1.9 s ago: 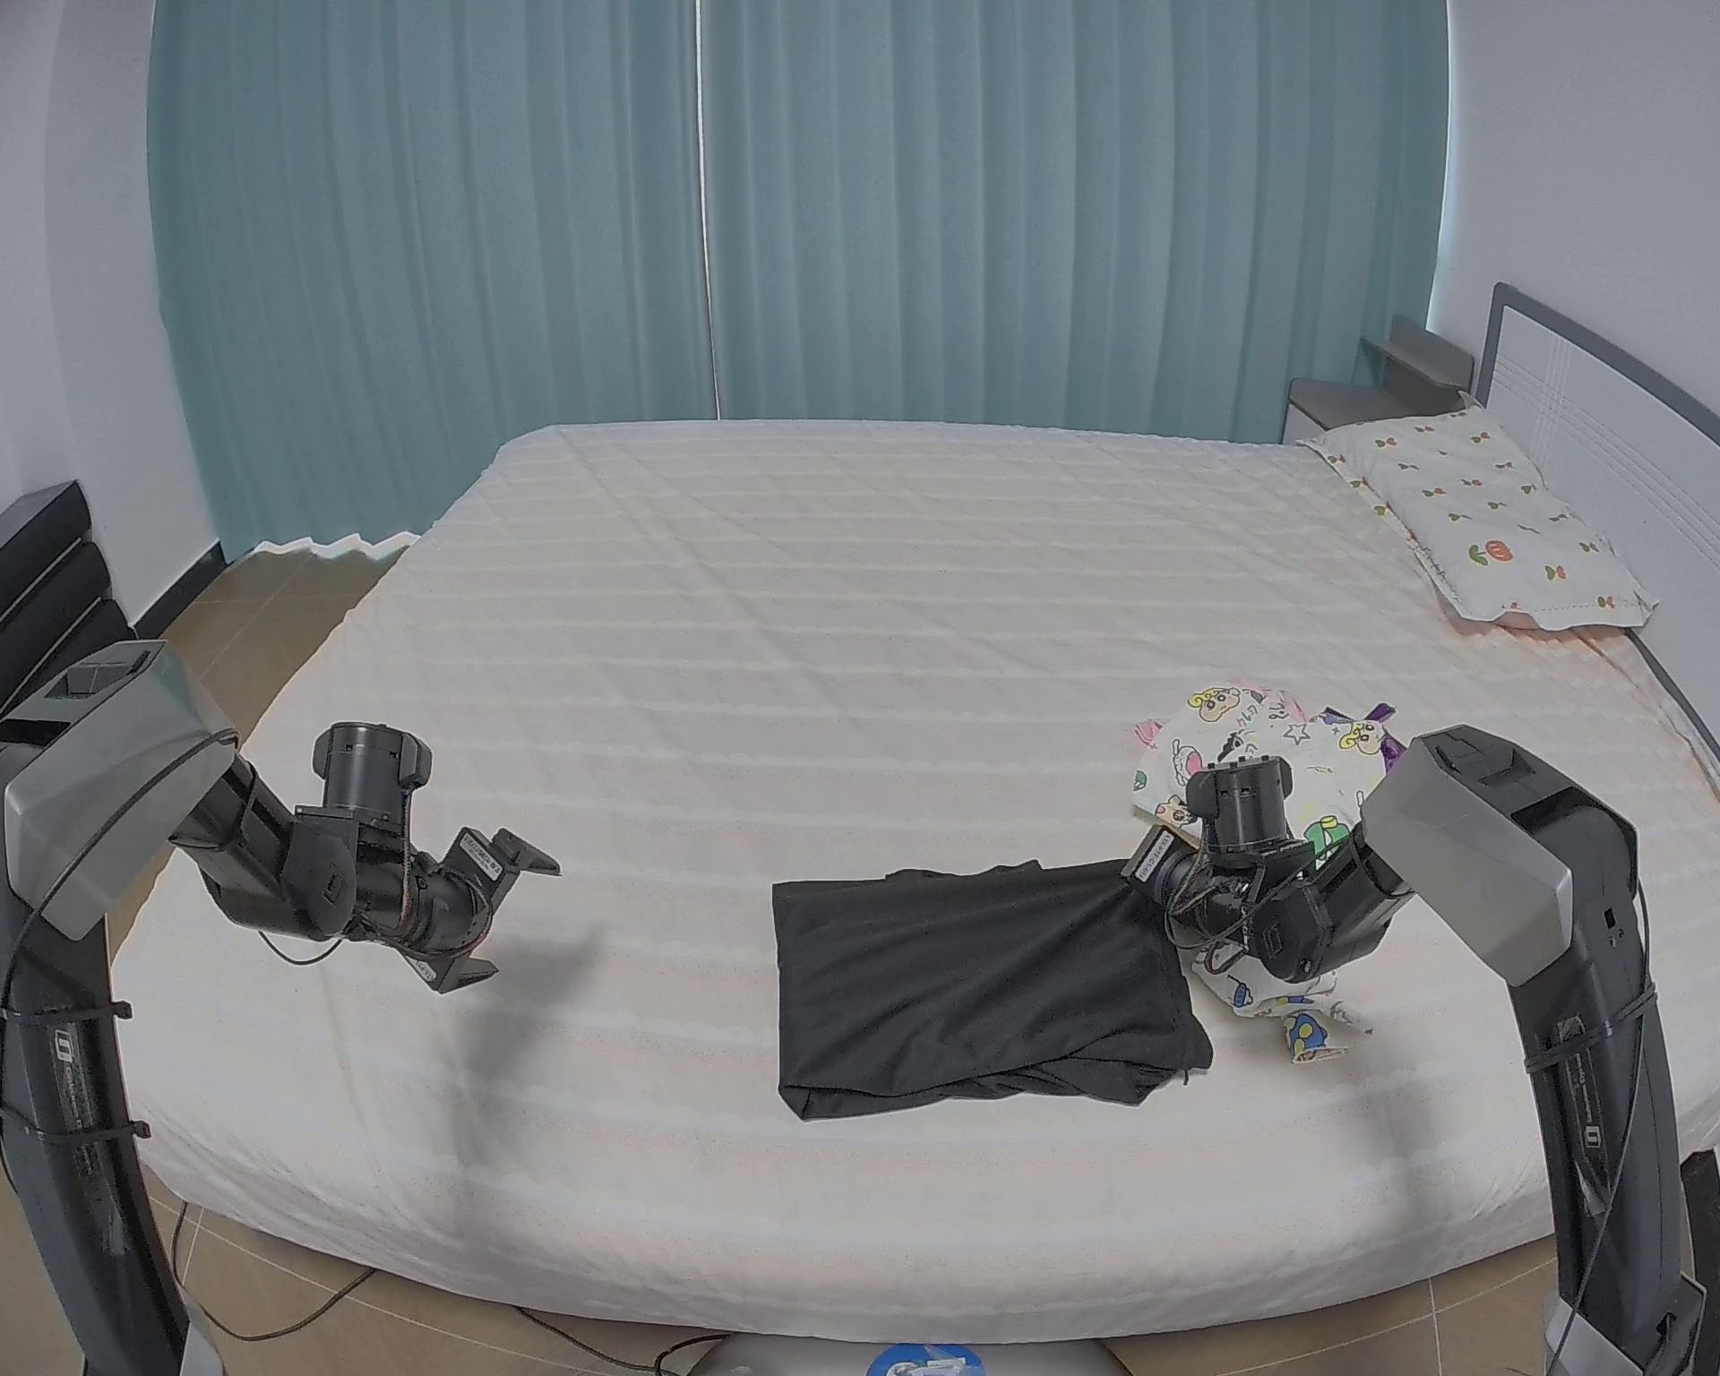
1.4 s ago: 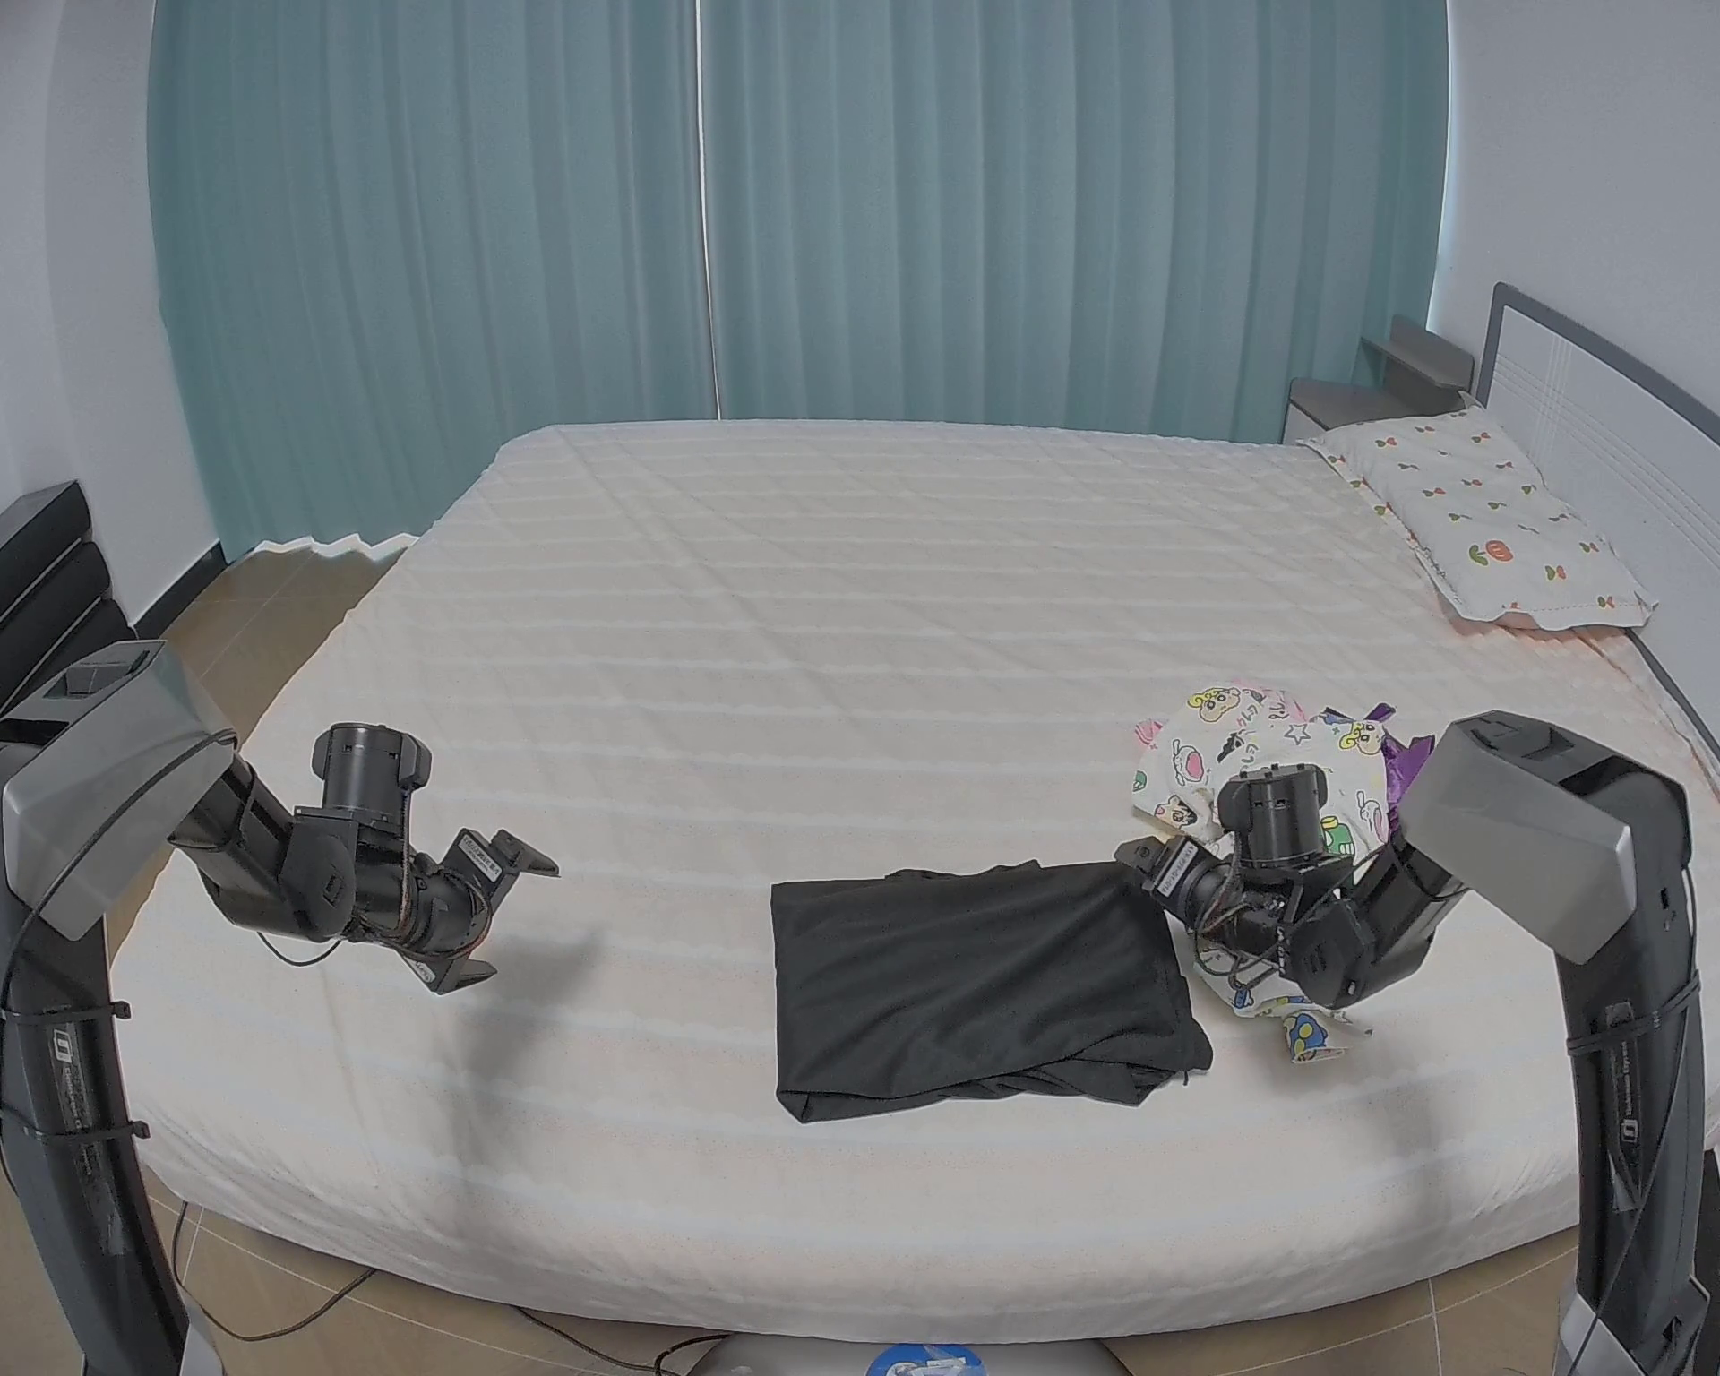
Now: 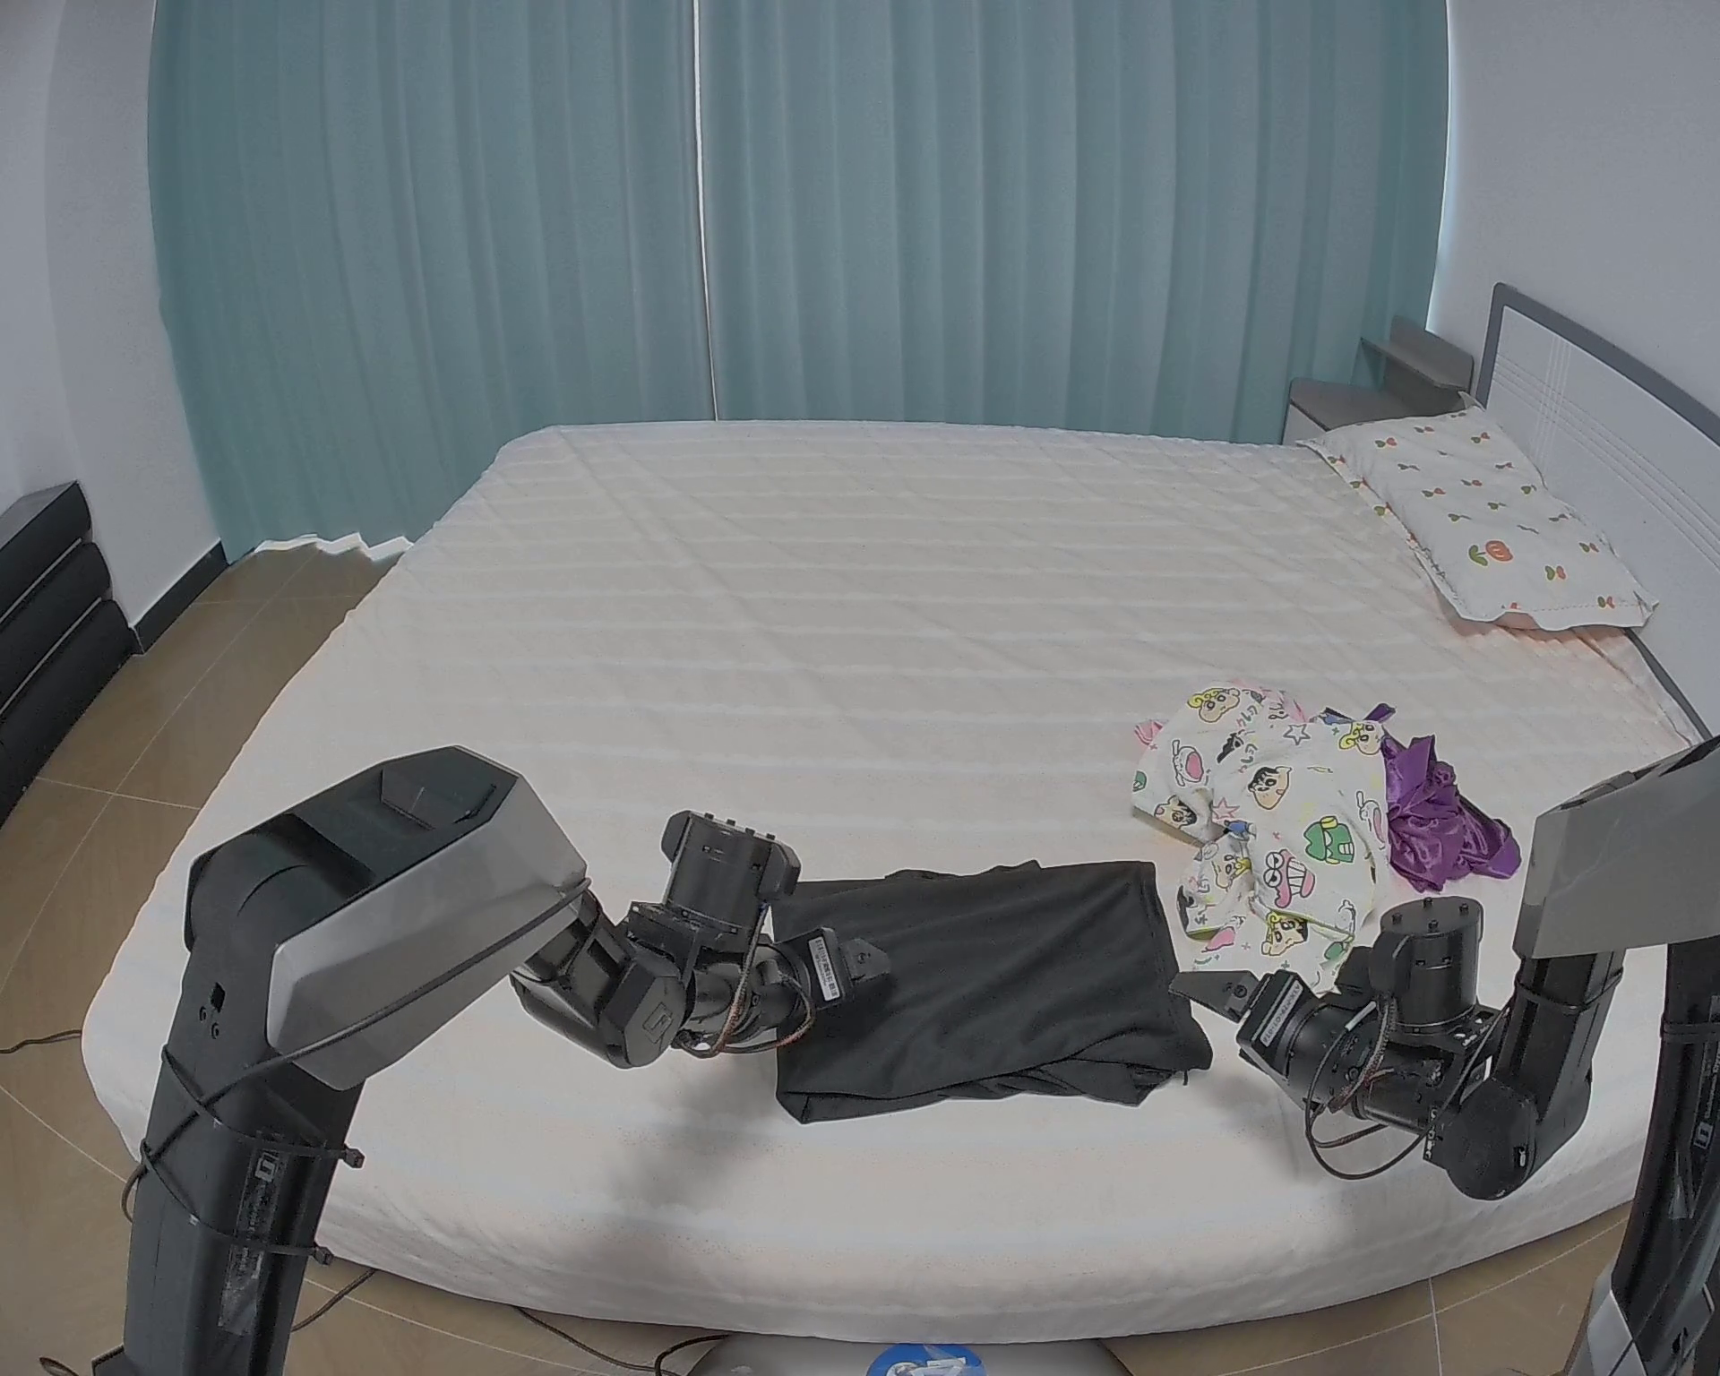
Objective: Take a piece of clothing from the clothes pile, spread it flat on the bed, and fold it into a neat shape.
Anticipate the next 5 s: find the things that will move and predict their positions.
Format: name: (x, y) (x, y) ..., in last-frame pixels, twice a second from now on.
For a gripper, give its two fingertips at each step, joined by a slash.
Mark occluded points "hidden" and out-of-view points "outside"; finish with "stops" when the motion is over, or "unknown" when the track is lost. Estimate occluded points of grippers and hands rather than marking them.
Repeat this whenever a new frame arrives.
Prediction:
black folded garment: (978, 989) (978, 989) (978, 988) (978, 987) (975, 984) (971, 985) (961, 997) (948, 1012) (936, 1028) stops
robot's left gripper: (772, 1002)/(879, 964) (767, 1004)/(874, 967) (790, 995)/(895, 962) (821, 992)/(829, 990) (798, 987)/(806, 985) (785, 979)/(794, 977) (764, 981)/(773, 978) (730, 985)/(738, 981) (719, 1005)/(737, 997) (642, 1045)/(735, 982) (582, 1025)/(661, 949)
robot's right gripper: (1181, 974)/(1245, 1041) (1175, 987)/(1239, 1051) (1170, 996)/(1235, 1060) (1172, 1001)/(1237, 1064) (1174, 1003)/(1238, 1067) (1173, 1000)/(1237, 1064) (1173, 1002)/(1238, 1066) (1171, 1003)/(1236, 1067) (1165, 1005)/(1230, 1068) (1128, 1028)/(1203, 1080) (1080, 1094)/(1157, 1112)

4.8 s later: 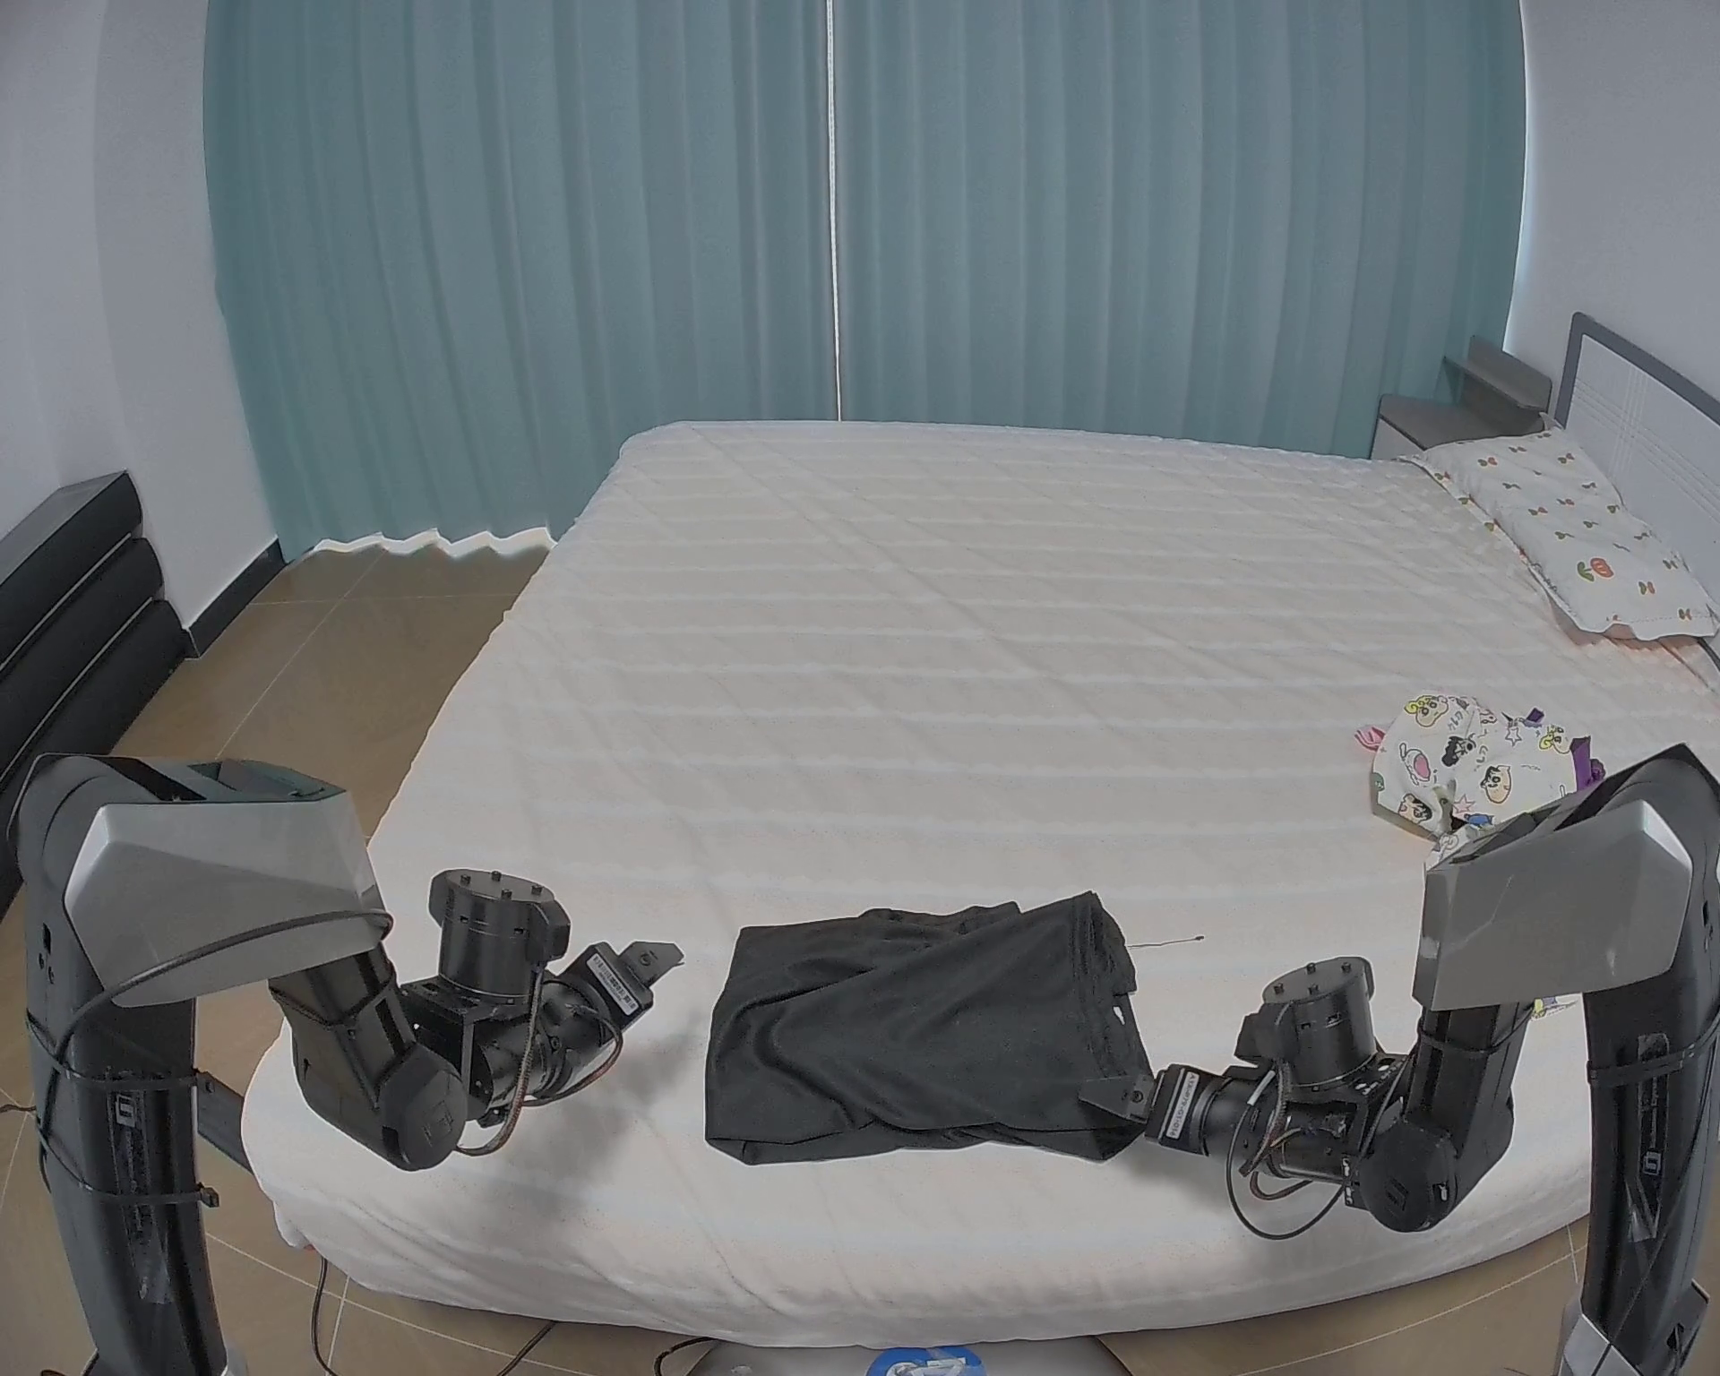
robot's left gripper: (593, 1029)/(674, 955) (571, 1023)/(650, 945) (572, 1024)/(650, 946) (573, 1025)/(651, 948) (576, 1029)/(655, 953) (577, 1033)/(656, 956) (577, 1033)/(656, 956) (577, 1033)/(656, 956) (573, 1022)/(650, 943) (469, 910)/(557, 828) (230, 926)/(319, 875)
robot's right gripper: (1083, 1086)/(1178, 1113) (1134, 1105)/(1141, 1106) (1118, 1121)/(1197, 1131) (1102, 958)/(1198, 991) (1050, 867)/(1138, 913) (1093, 902)/(1098, 905) (1123, 899)/(1128, 902) (1134, 897)/(1144, 904) (1129, 871)/(1214, 929) (1267, 831)/(1356, 892) (1507, 871)/(1580, 907)

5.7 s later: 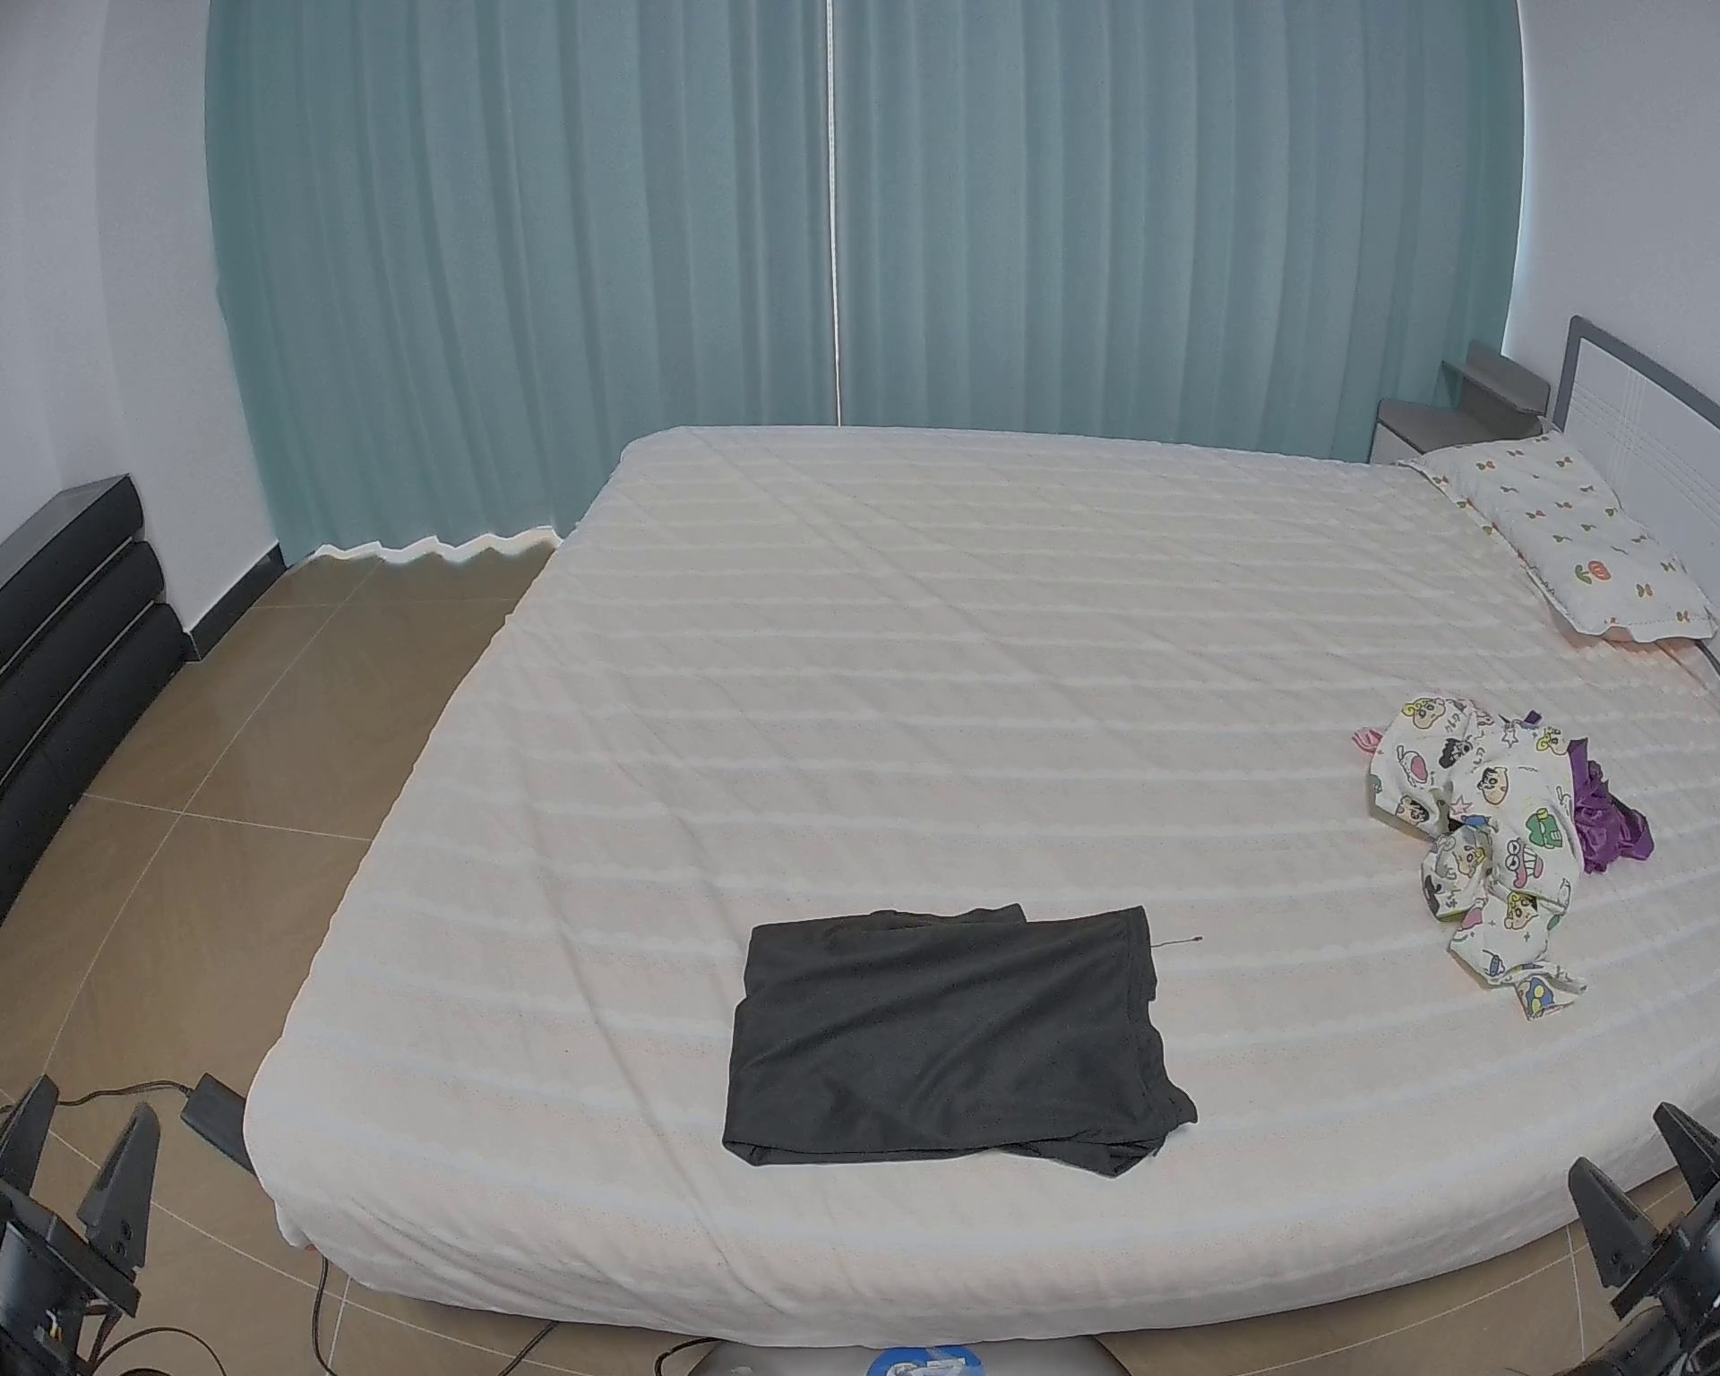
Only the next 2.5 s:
robot's left gripper: (43, 1087)/(139, 1116) outside/(92, 1110) (27, 1125)/(136, 1156) (92, 1150)/(216, 1223) (80, 1147)/(201, 1210) unknown
robot's right gripper: (1587, 1165)/(1665, 1112) (1584, 1199)/(1677, 1114) (1579, 1207)/(1673, 1115) (1612, 1163)/(1706, 1094) (1614, 1161)/(1706, 1095) unknown

